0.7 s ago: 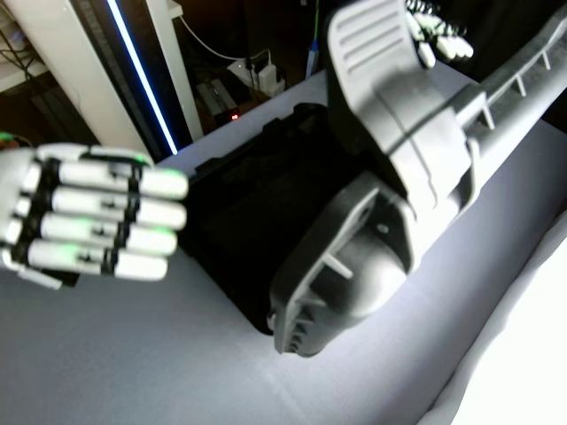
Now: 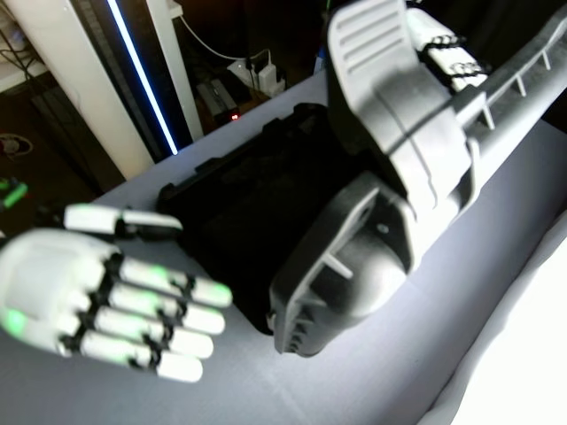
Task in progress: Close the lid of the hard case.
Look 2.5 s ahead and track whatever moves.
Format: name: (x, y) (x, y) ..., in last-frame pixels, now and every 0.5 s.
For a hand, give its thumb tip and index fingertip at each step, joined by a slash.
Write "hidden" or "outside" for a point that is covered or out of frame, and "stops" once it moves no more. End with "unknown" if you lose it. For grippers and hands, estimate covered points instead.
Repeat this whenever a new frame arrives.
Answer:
black hard case lid: (418, 189) (418, 189) (410, 185) (363, 167) (307, 164) (304, 177)
left robot hand: (181, 228)/(230, 296) (222, 263)/(288, 347) (253, 285)/(334, 379) (238, 250)/(322, 332) (203, 211)/(277, 271) (200, 204)/(267, 254)
right robot hand: (413, 81)/(471, 109) (428, 101)/(507, 122) (437, 112)/(533, 128) (416, 89)/(513, 108) (388, 73)/(466, 100) (373, 77)/(440, 109)

